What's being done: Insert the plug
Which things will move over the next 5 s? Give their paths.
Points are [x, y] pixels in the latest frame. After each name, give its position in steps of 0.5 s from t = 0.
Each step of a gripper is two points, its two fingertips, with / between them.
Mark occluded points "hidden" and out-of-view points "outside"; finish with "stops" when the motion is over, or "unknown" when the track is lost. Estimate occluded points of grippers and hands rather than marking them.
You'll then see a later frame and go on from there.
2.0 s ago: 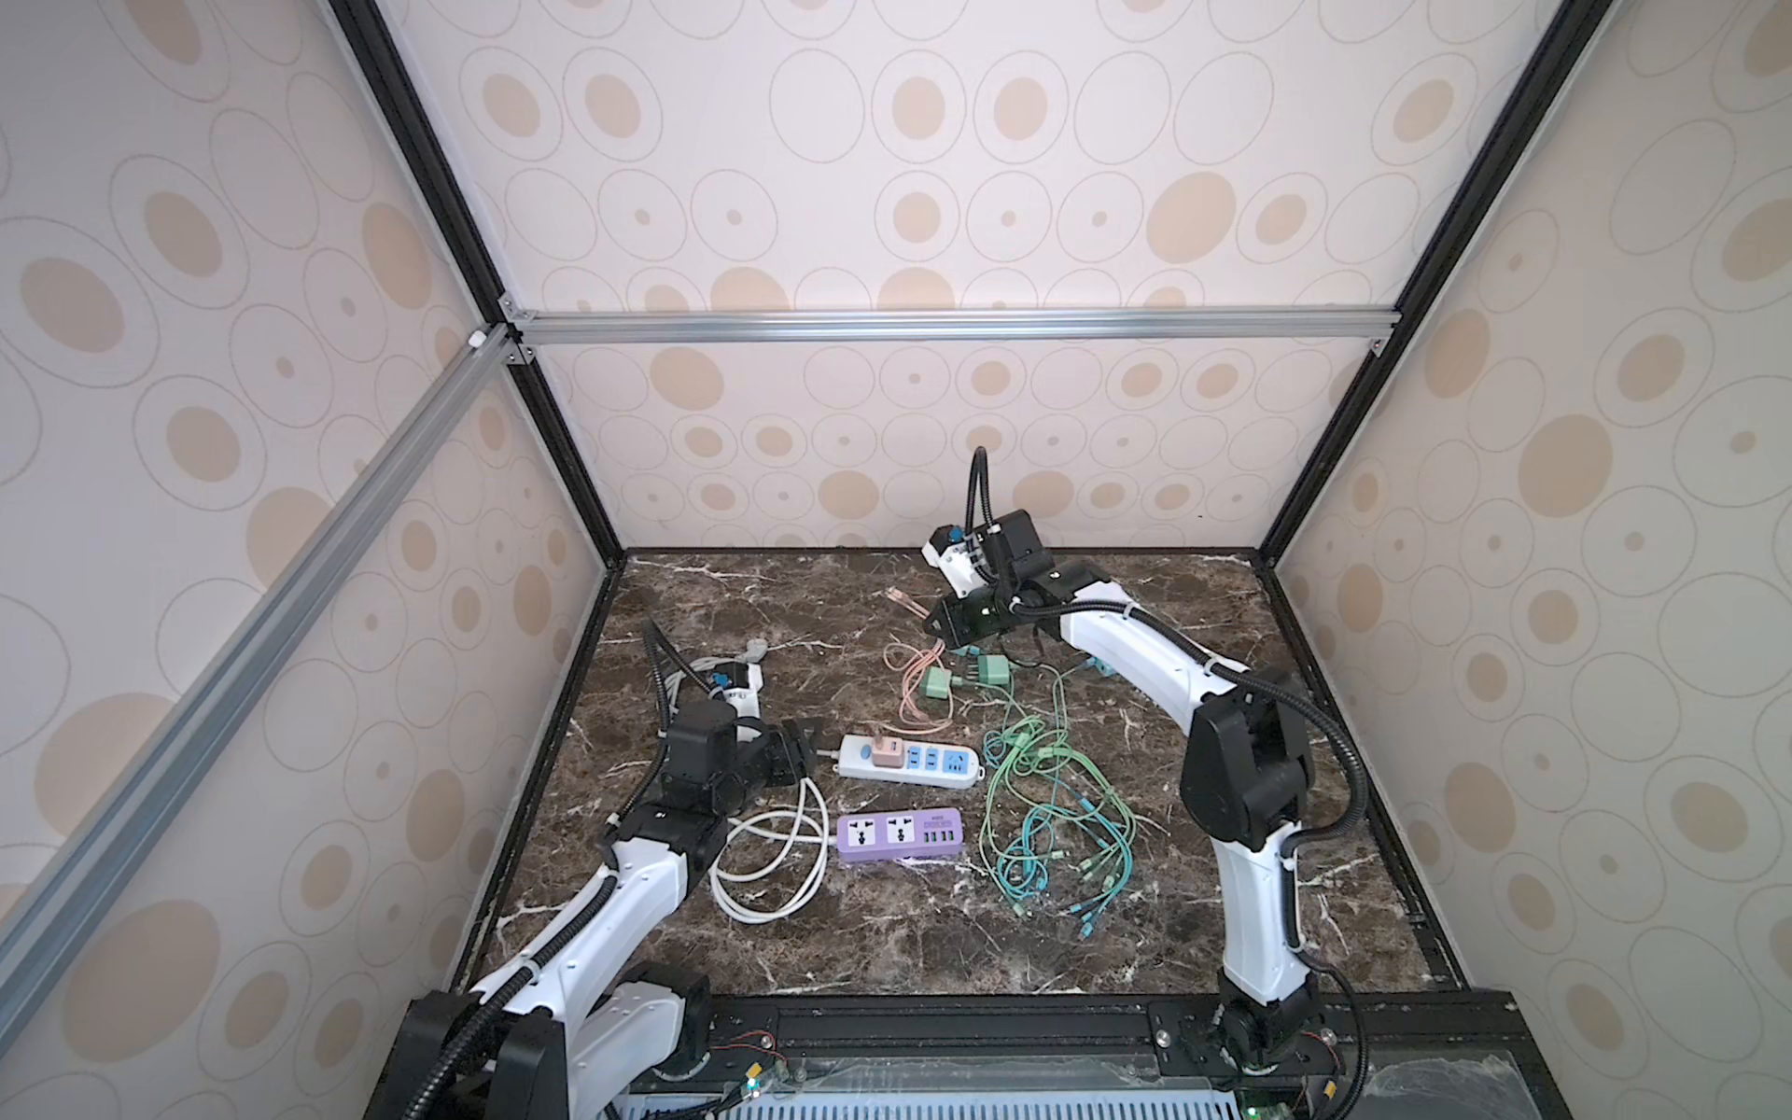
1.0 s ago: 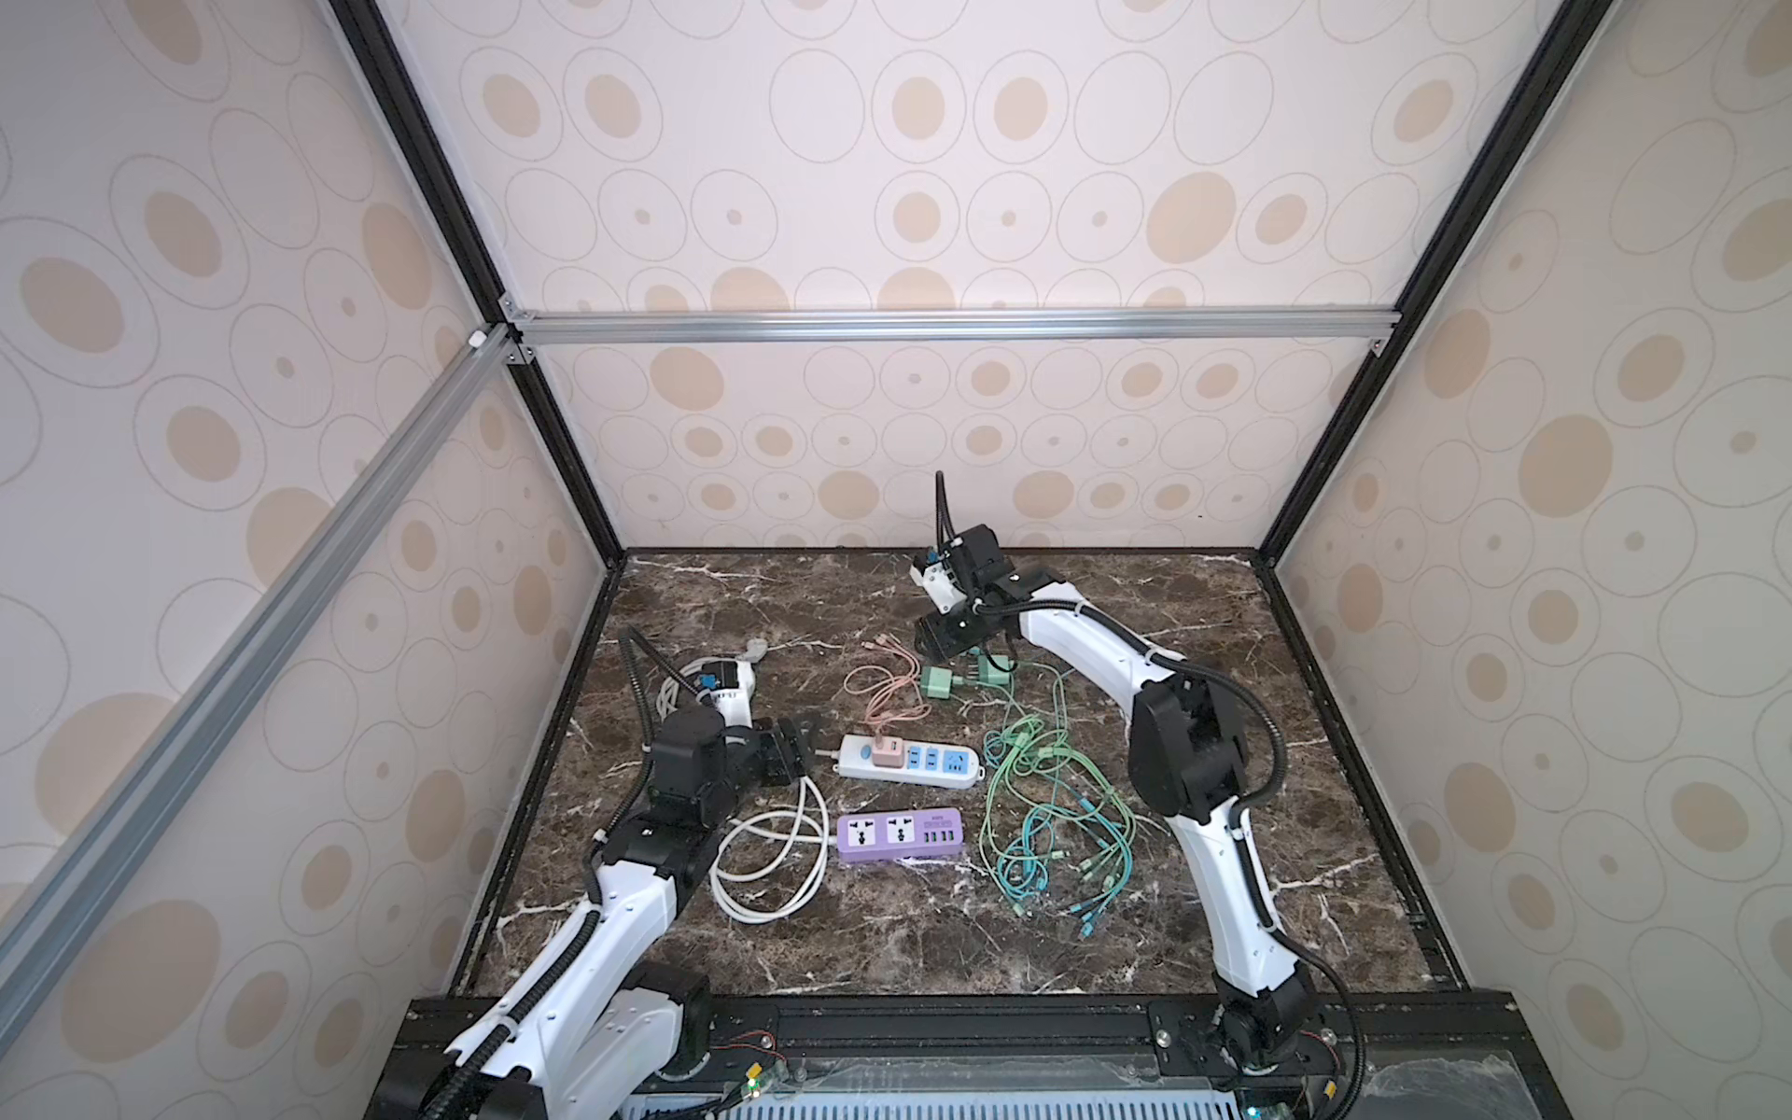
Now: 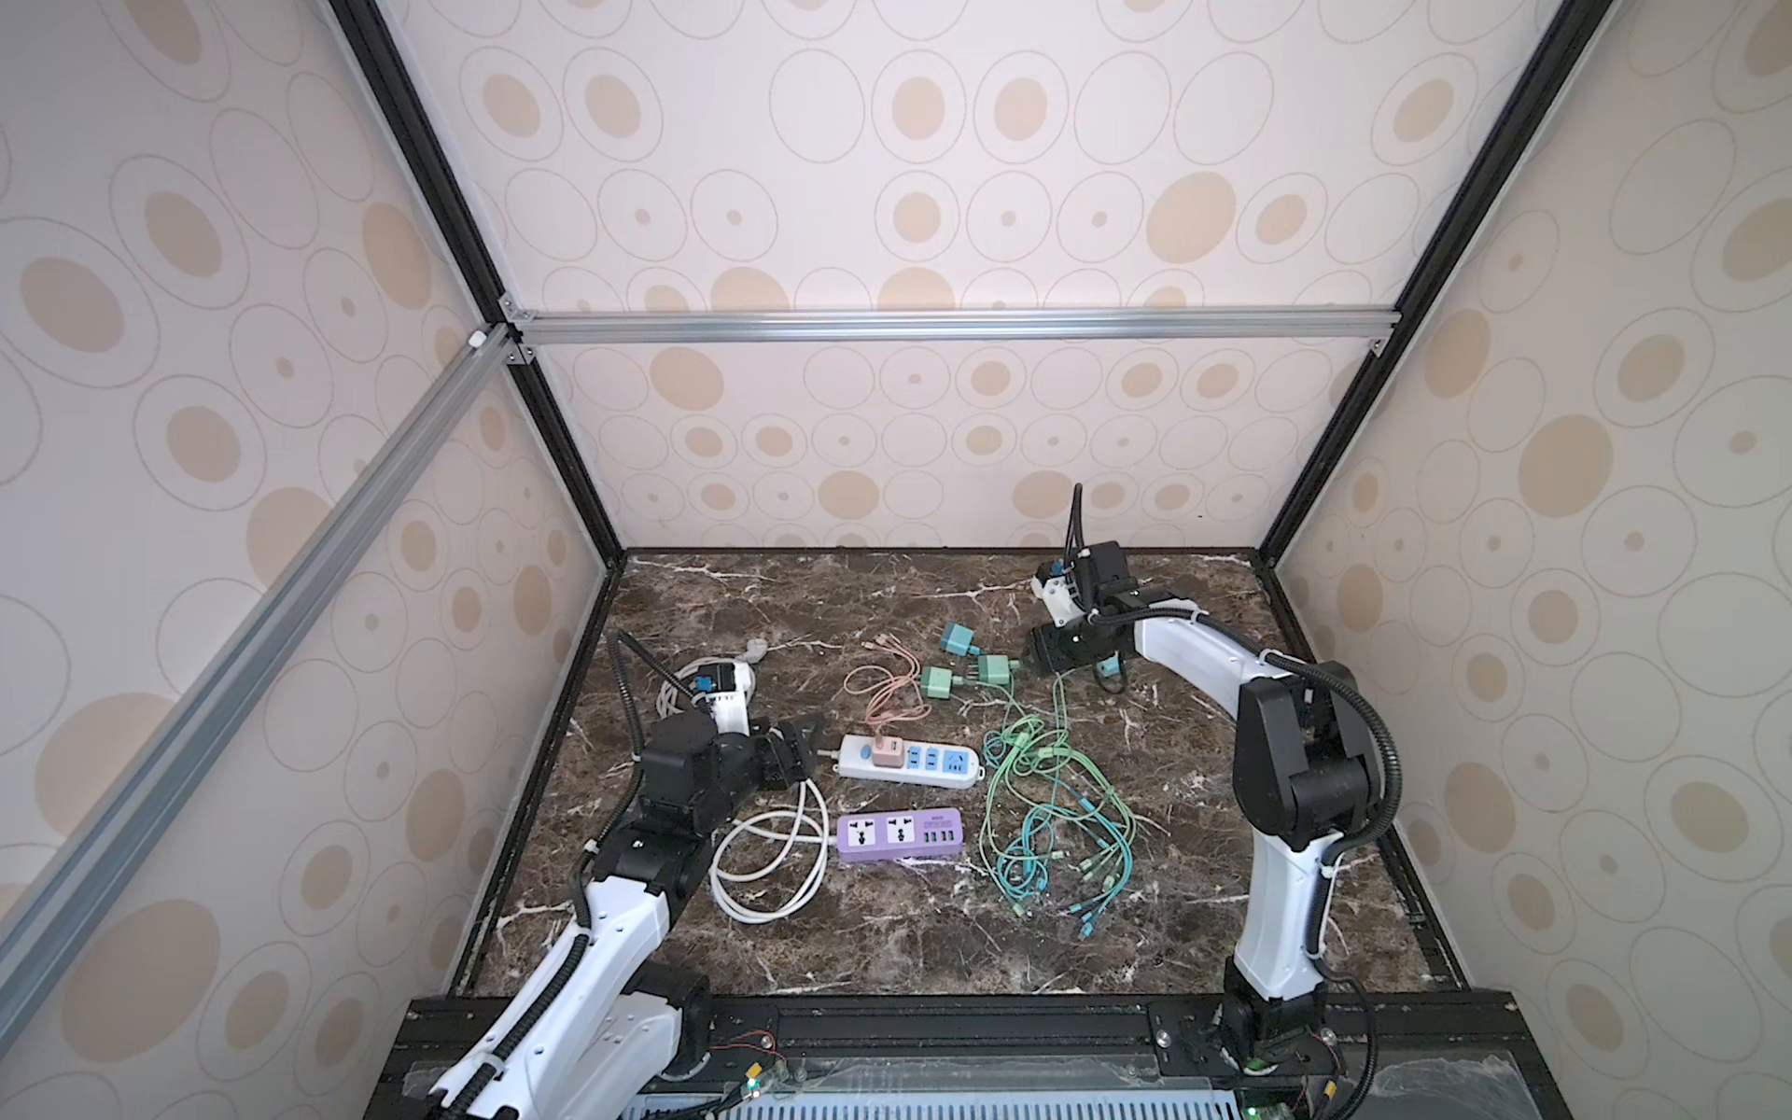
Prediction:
green charger plug: [994, 669] [994, 669] [994, 669] [994, 669] [994, 669] [998, 643] [1011, 609] [987, 647] [939, 704] [917, 726] [904, 730]
robot's left gripper: [770, 721]/[820, 717] [770, 723]/[821, 720] [769, 723]/[820, 720] [769, 726]/[820, 722] [769, 726]/[820, 723] [769, 725]/[820, 722] [782, 722]/[831, 722] [843, 707]/[873, 718] [892, 718]/[915, 735] stops
robot's right gripper: [1025, 654]/[1058, 644] [1010, 668]/[1033, 641] [1002, 675]/[1017, 644] [989, 674]/[1001, 646] [986, 672]/[994, 652] [994, 659]/[1005, 640] [1009, 618]/[1026, 599] [991, 667]/[1007, 641] [942, 718]/[954, 686] [925, 740]/[934, 707] [916, 742]/[924, 709]

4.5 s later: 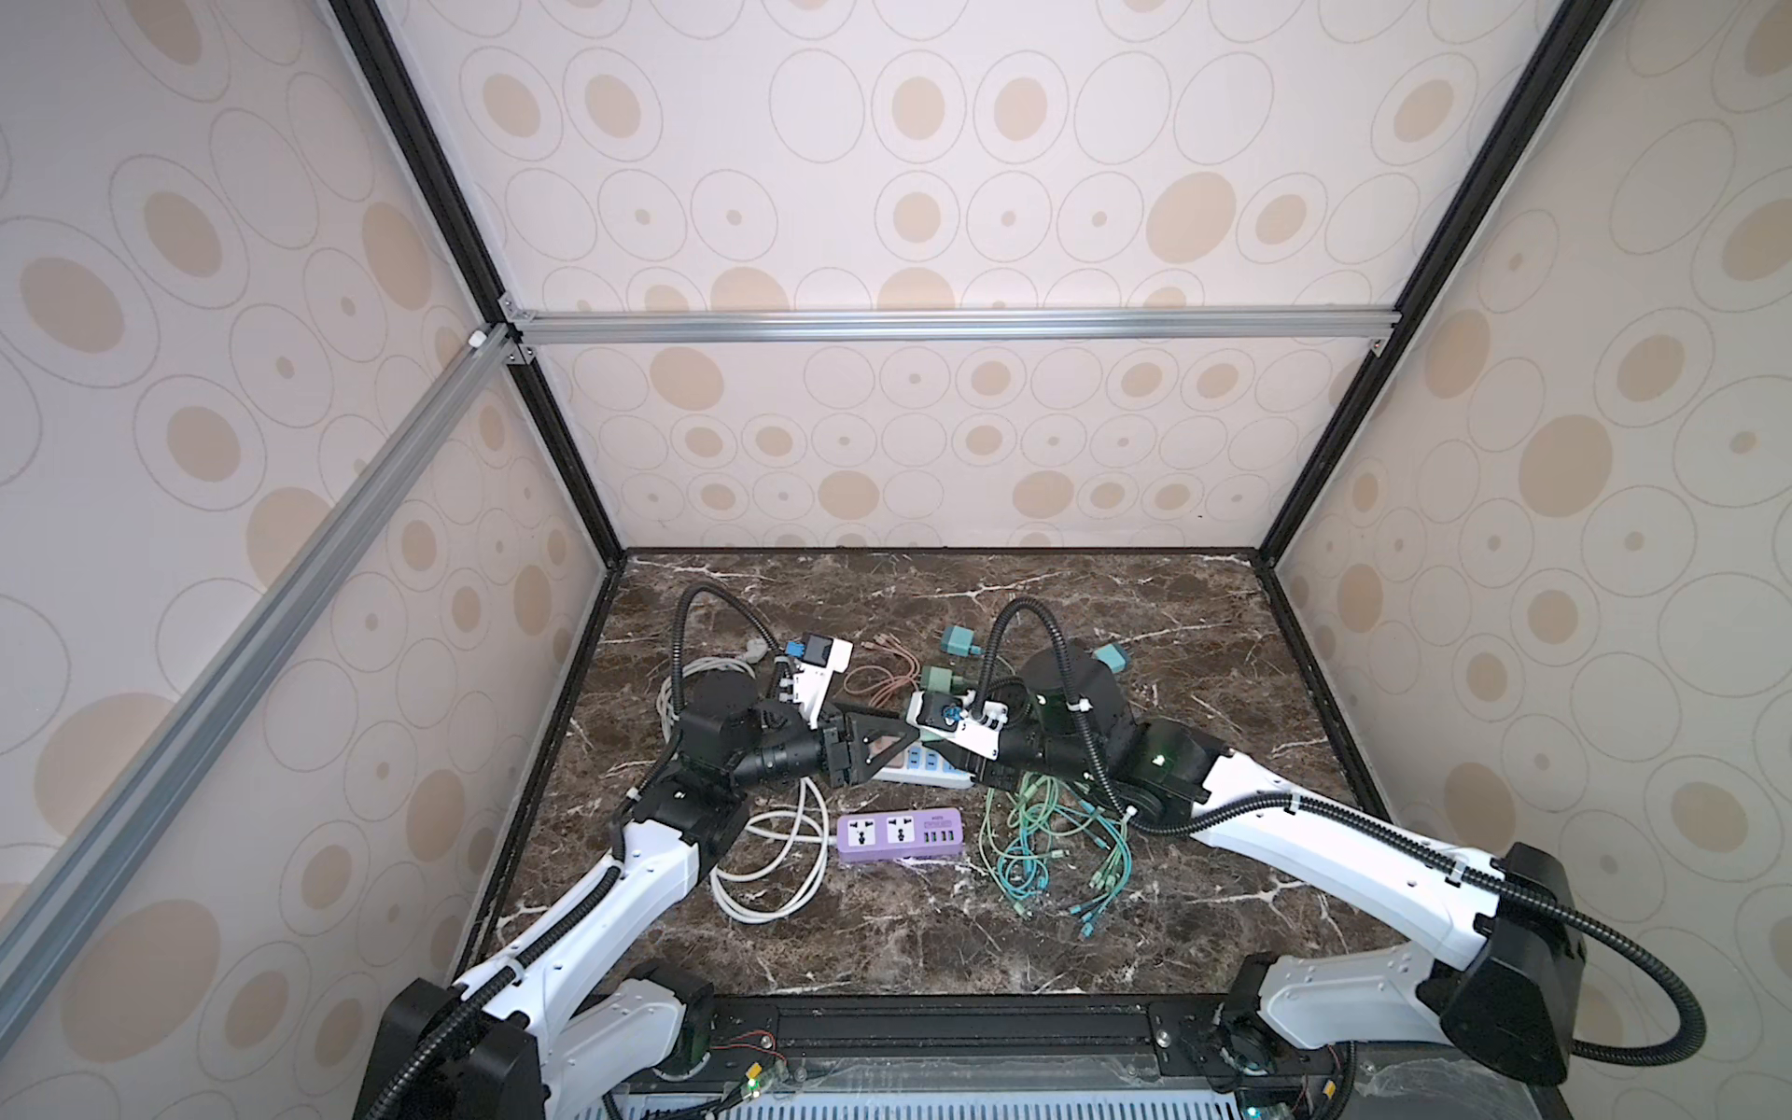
green charger plug: [918, 725] [904, 731] [906, 712] [907, 693] [907, 689] [906, 687] [904, 686] [900, 688] hidden hidden hidden
robot's left gripper: [900, 720]/[918, 732] [903, 718]/[913, 724] [900, 707]/[910, 713] [894, 682]/[904, 688] [892, 679]/[900, 687] [890, 682]/[896, 692] [889, 684]/[895, 694] [887, 687]/[893, 699] [855, 689]/[884, 716] [799, 728]/[846, 726] [795, 742]/[835, 739]
robot's right gripper: [926, 739]/[935, 706] [916, 743]/[924, 710] [934, 737]/[956, 694] [925, 780]/[940, 749] [902, 758]/[911, 724] [912, 733]/[918, 701] [913, 721]/[915, 697] [915, 719]/[915, 704] [935, 697]/[940, 686] [965, 709]/[979, 703] [958, 715]/[975, 711]

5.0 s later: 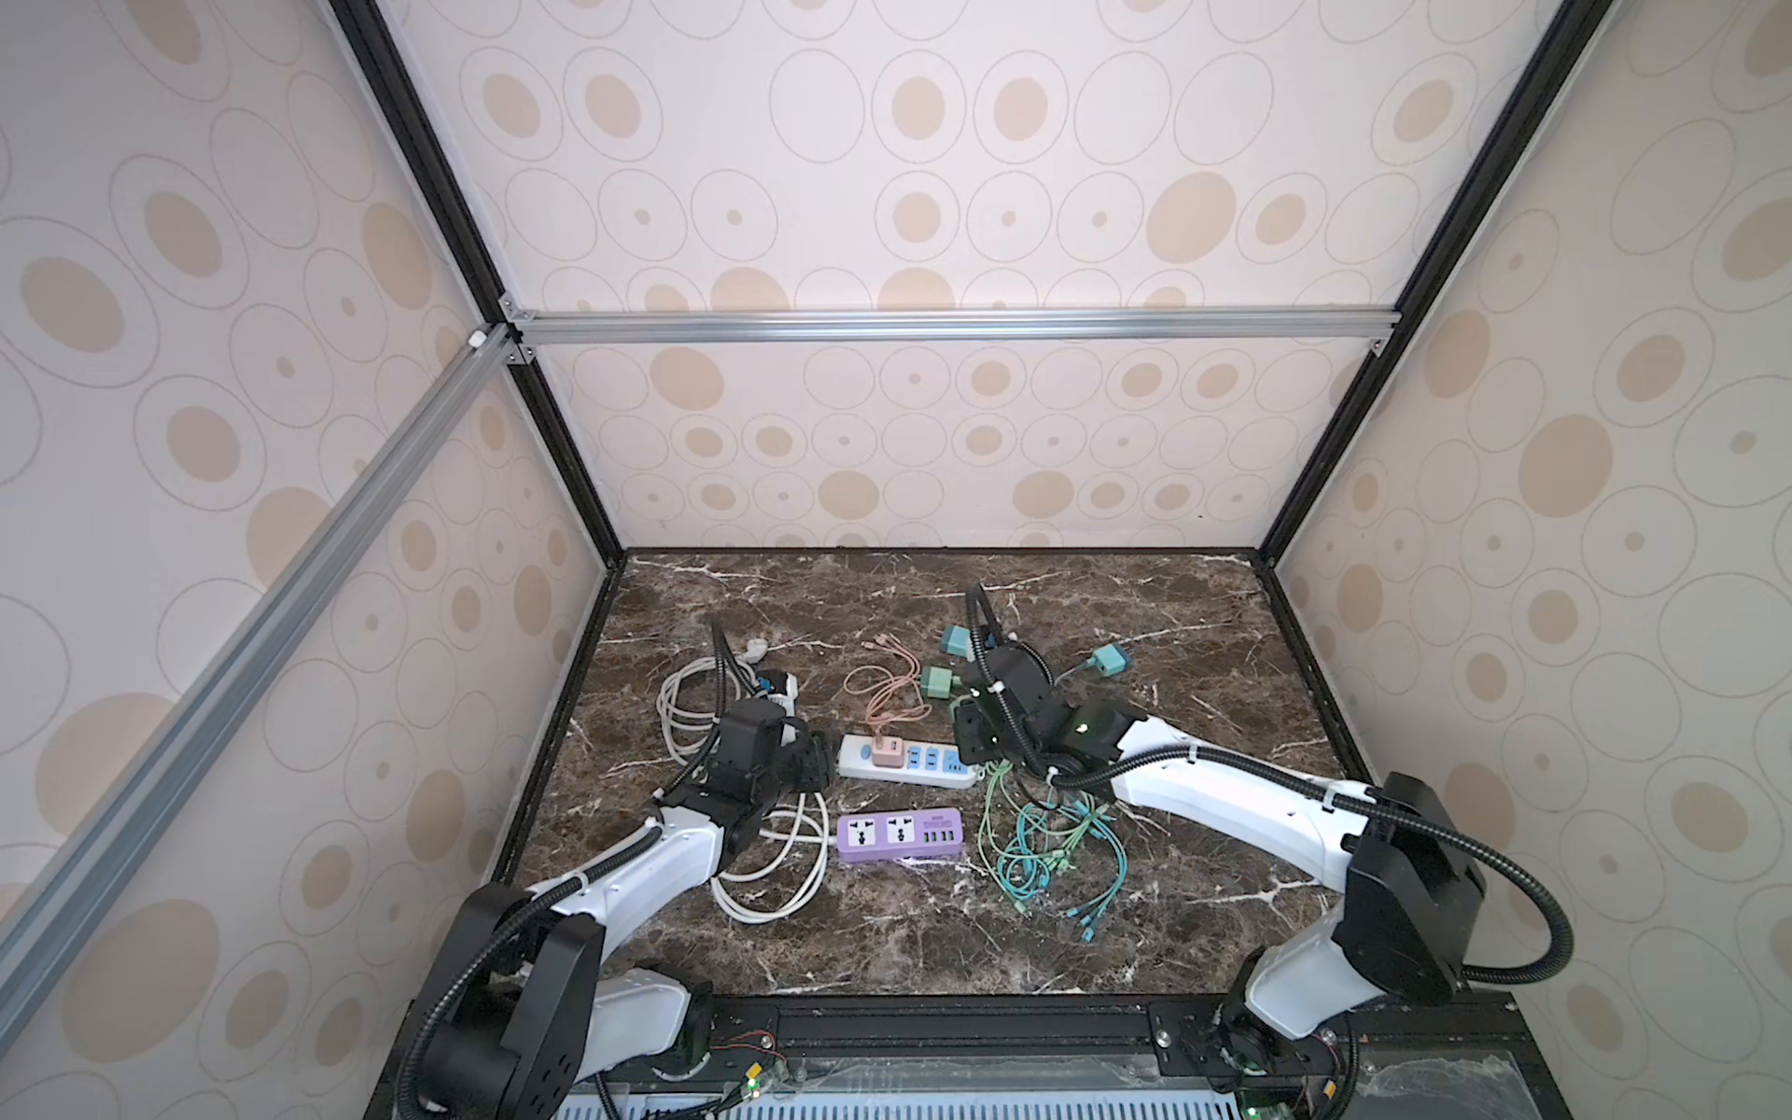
robot's left gripper: [795, 742]/[835, 739] [823, 736]/[852, 736] [834, 743]/[855, 743] stops
robot's right gripper: [958, 715]/[975, 711] [948, 734]/[965, 733] [939, 738]/[955, 738] [925, 743]/[942, 742] stops

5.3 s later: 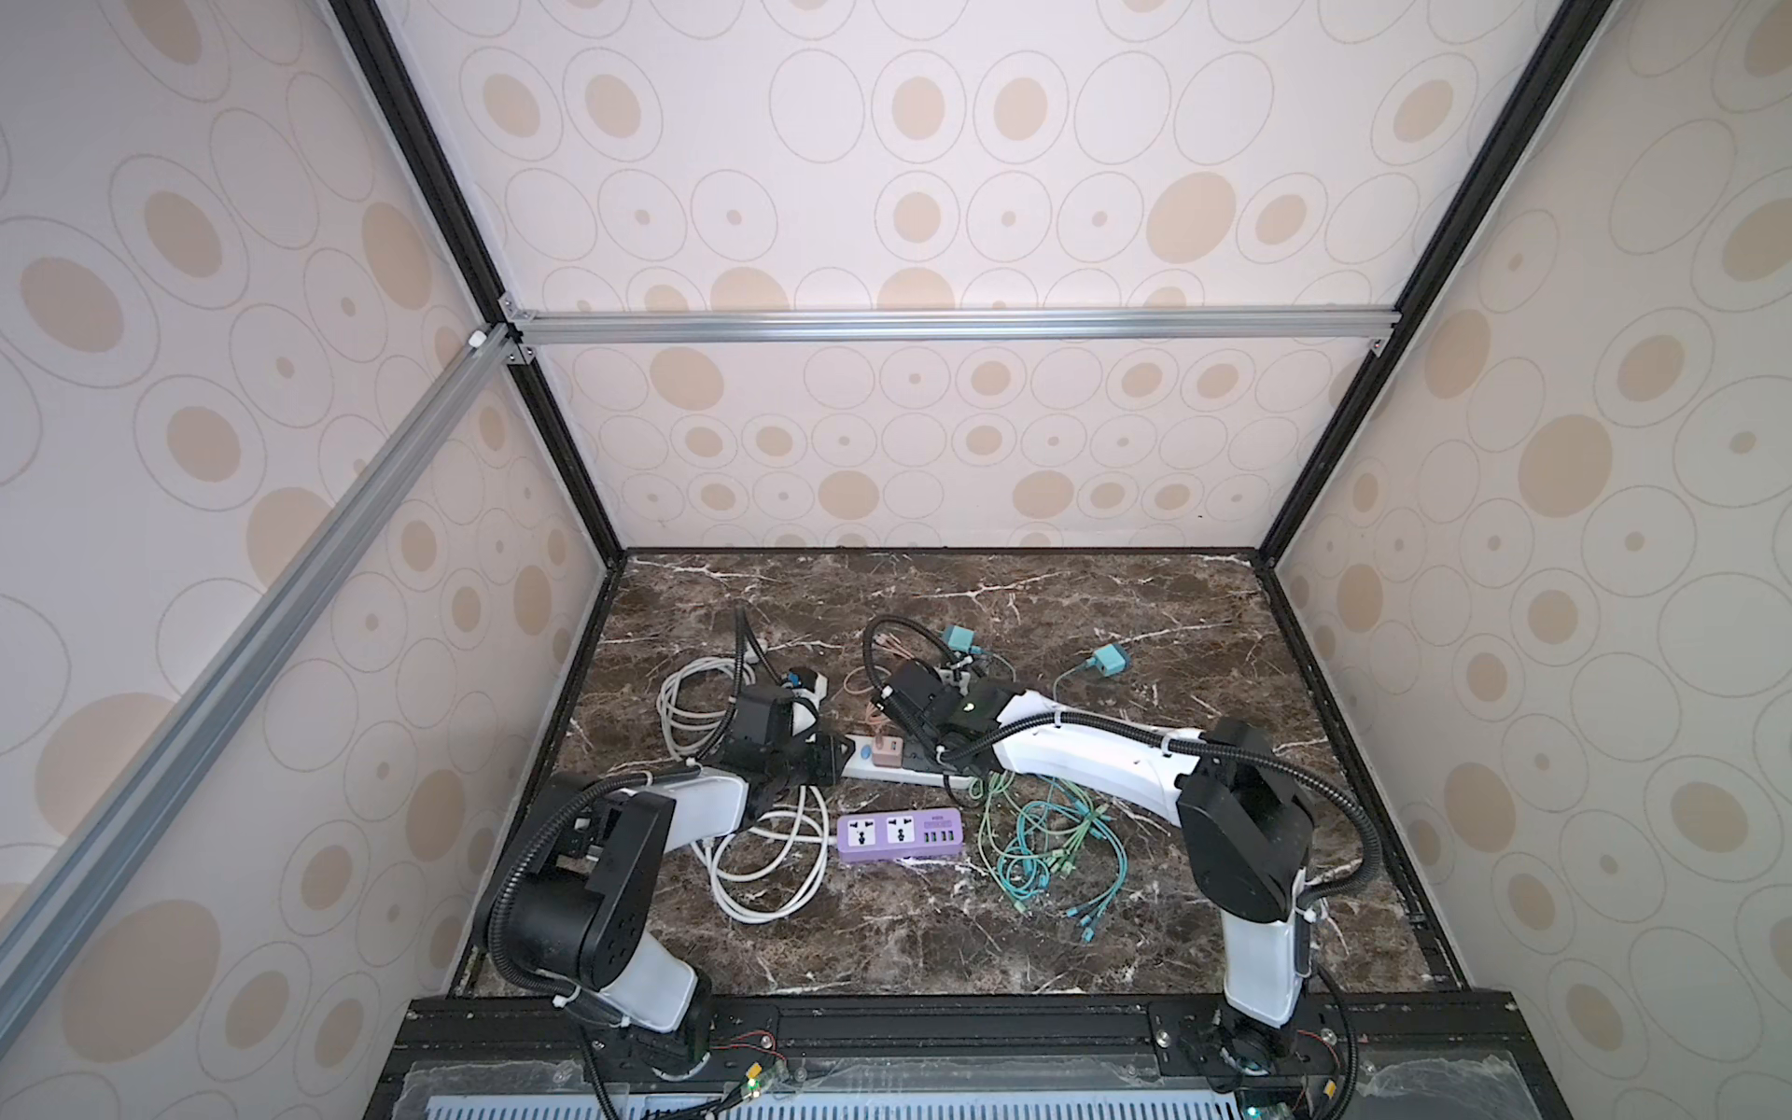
light green cable: [1030, 815] [1030, 815] [1030, 815] [1030, 815] [1030, 815] [1030, 815] [1030, 815] [1030, 812] [1030, 808] [1018, 788] [997, 753]
robot's left gripper: [839, 745]/[853, 746] [839, 747]/[853, 747] [838, 748]/[852, 749] [837, 748]/[851, 748] [834, 742]/[849, 741] [824, 740]/[840, 739] [810, 733]/[830, 732] [795, 728]/[825, 726] stops
robot's right gripper: [925, 746]/[941, 748] [923, 747]/[939, 749] [921, 747]/[937, 749] [920, 748]/[936, 750] [918, 748]/[935, 749] [899, 772]/[931, 768] [934, 792]/[965, 786] [997, 778]/[1023, 777] [999, 770]/[1001, 770] [1004, 713]/[1004, 713] [977, 634]/[977, 634]

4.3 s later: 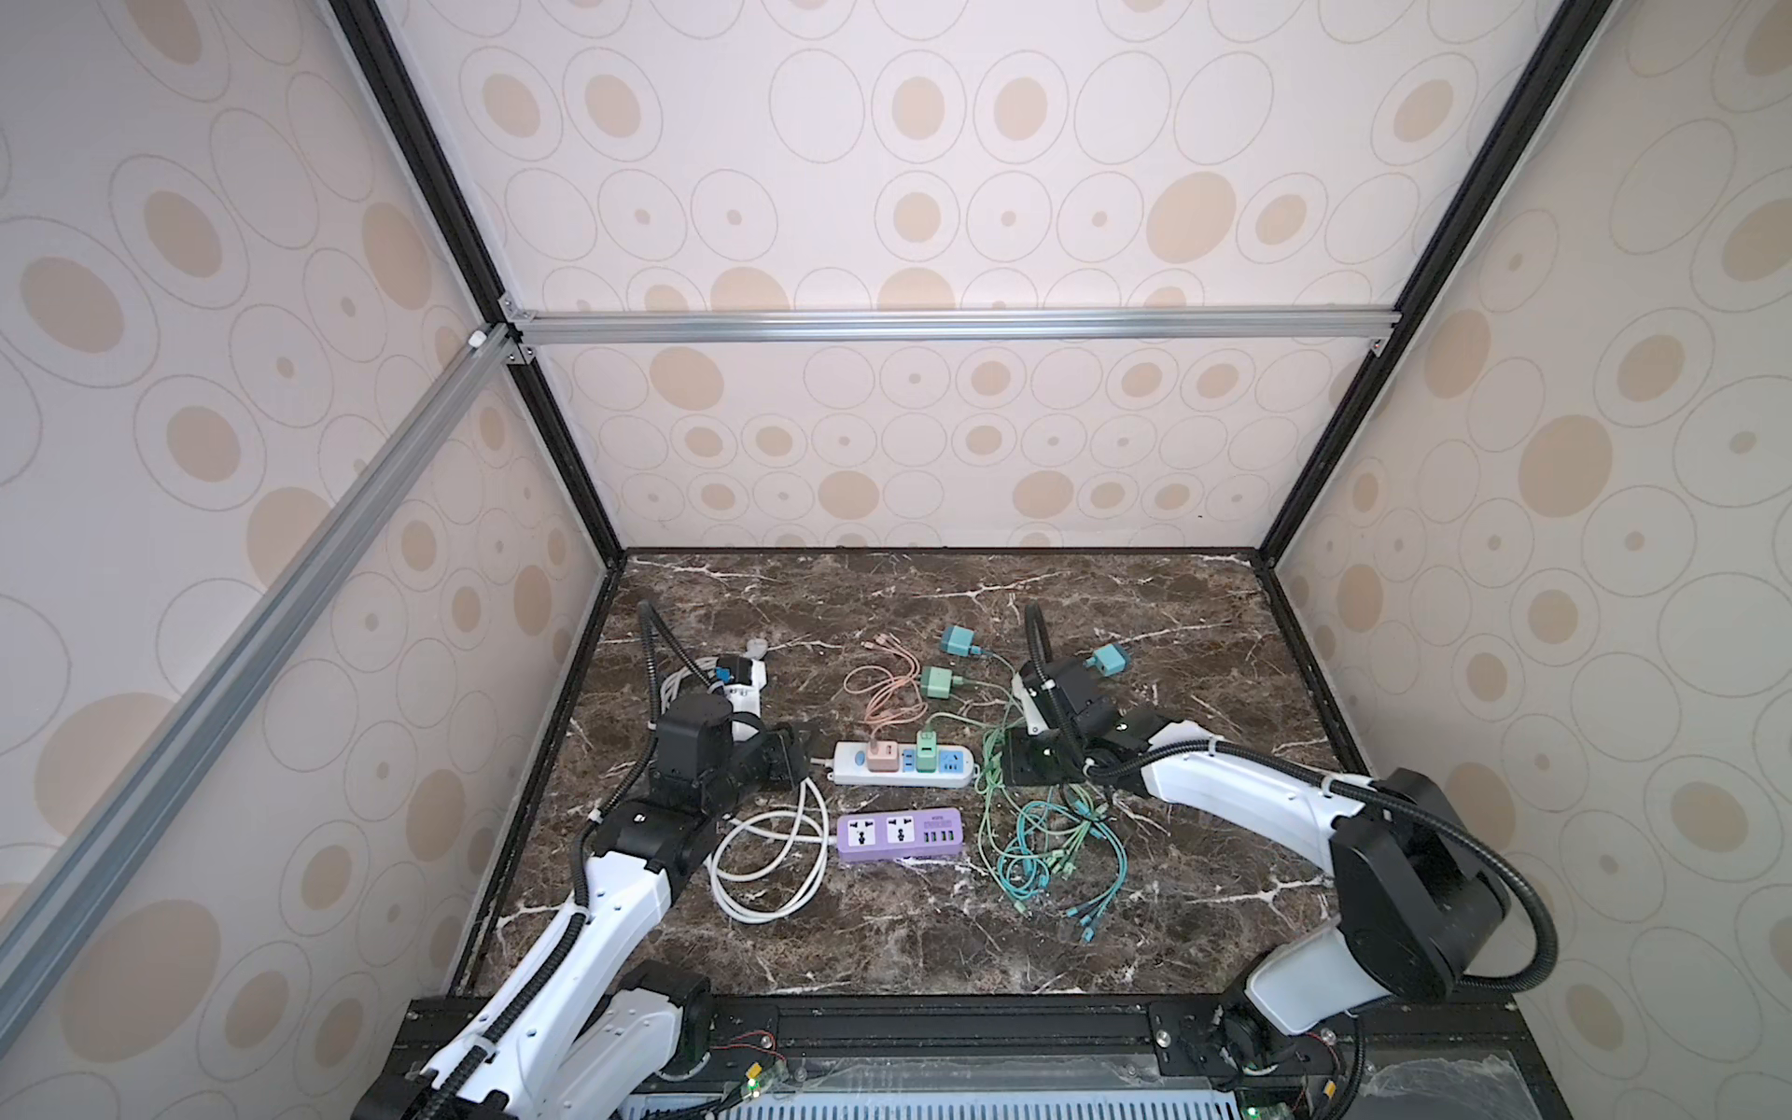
light green cable: [1028, 804] [1007, 769] [987, 735] [966, 700] [971, 720] [969, 722] [969, 722] [951, 698] [917, 674] [875, 670] [856, 685]
robot's right gripper: [1003, 758]/[1003, 758] [999, 678]/[999, 678] [950, 610]/[950, 610] [919, 614]/[919, 614] [911, 652]/[937, 641] [966, 673]/[993, 658] [978, 703]/[999, 688] [976, 687]/[976, 687] [925, 597]/[926, 597] [866, 607]/[876, 599] [919, 625]/[949, 598]

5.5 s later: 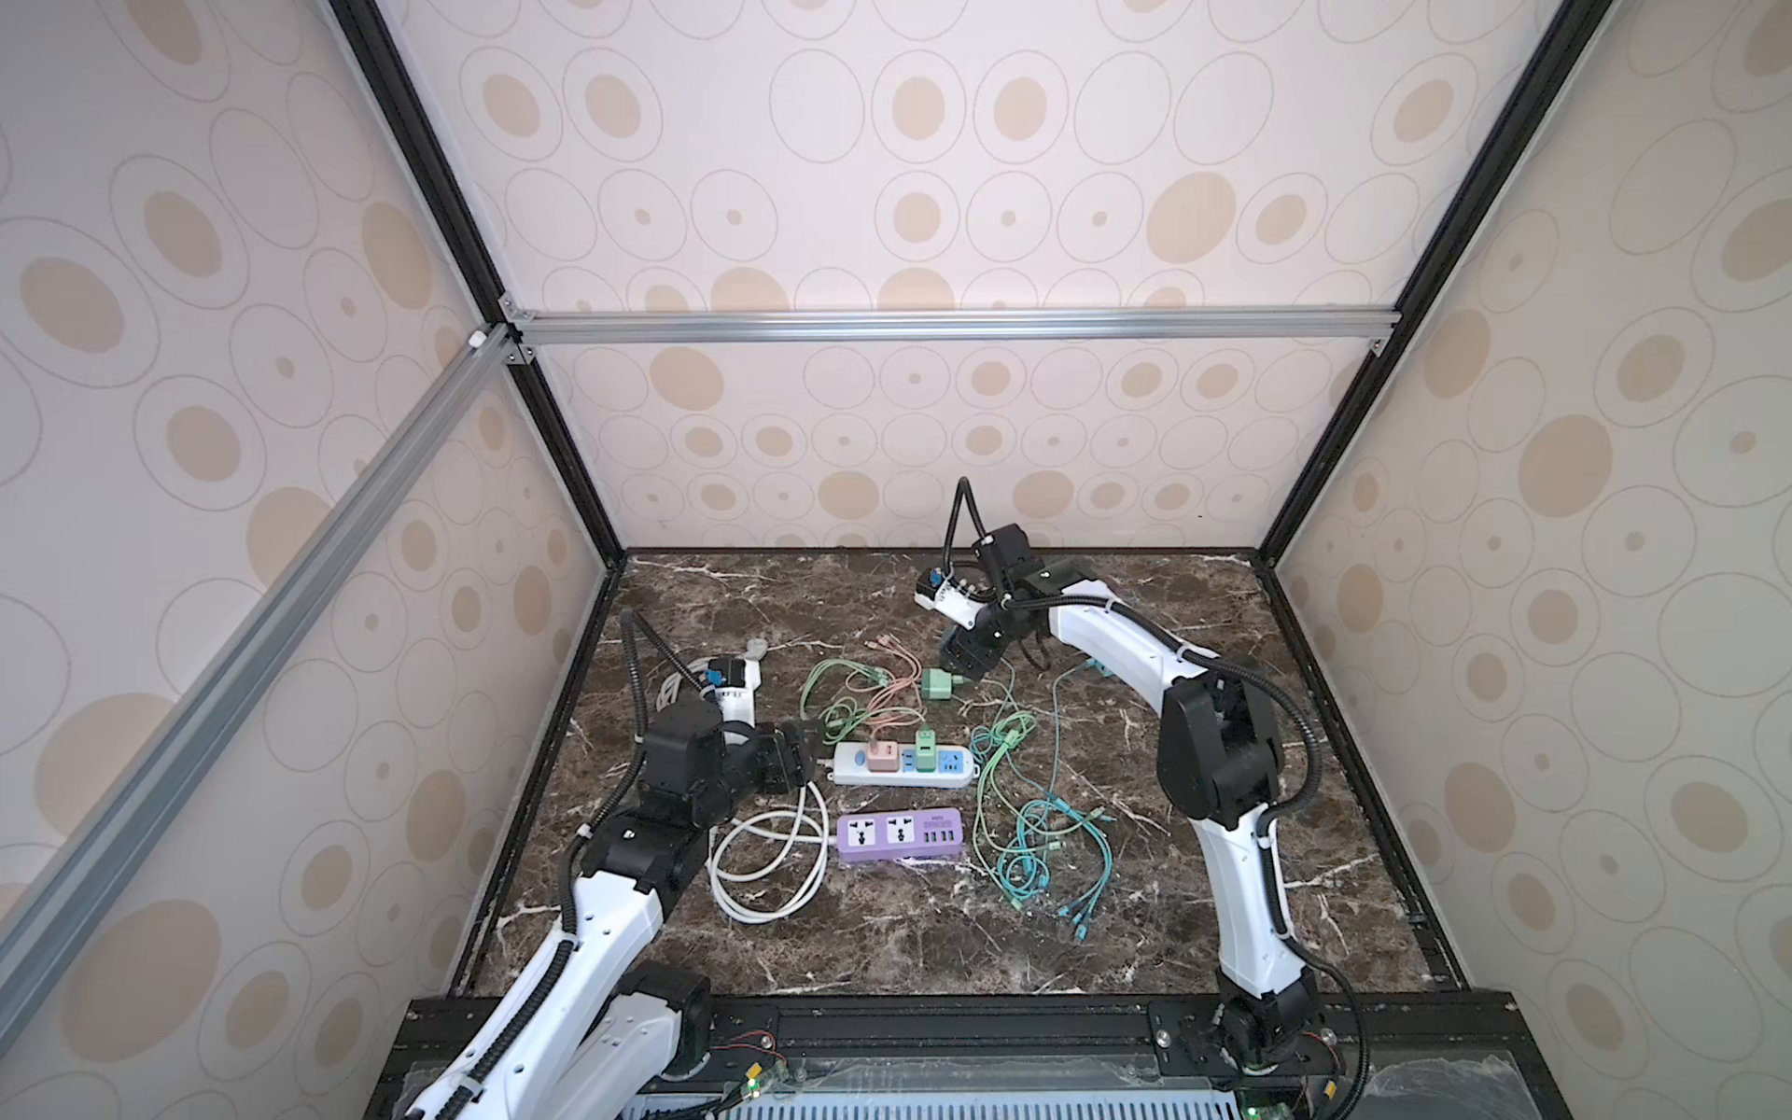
green charger plug: [935, 683] [935, 683] [935, 683] [954, 652] [972, 620] [954, 664] [924, 722] [907, 731] [907, 731] [923, 710] [932, 697]
robot's left gripper: [774, 727]/[822, 725] [777, 725]/[826, 724] [777, 725]/[826, 725] [781, 723]/[829, 724] [813, 719]/[854, 723] [869, 726]/[896, 740] [899, 734]/[918, 746] [911, 730]/[926, 739] [915, 729]/[924, 733] [919, 717]/[927, 721] [918, 693]/[926, 701]
robot's right gripper: [942, 660]/[964, 624] [940, 685]/[956, 648] [930, 697]/[941, 665] [938, 697]/[946, 677] [969, 634]/[983, 612] [958, 682]/[970, 653] [933, 726]/[942, 694] [921, 744]/[929, 711] [921, 743]/[930, 709] [962, 761]/[995, 706] [947, 781]/[963, 742]

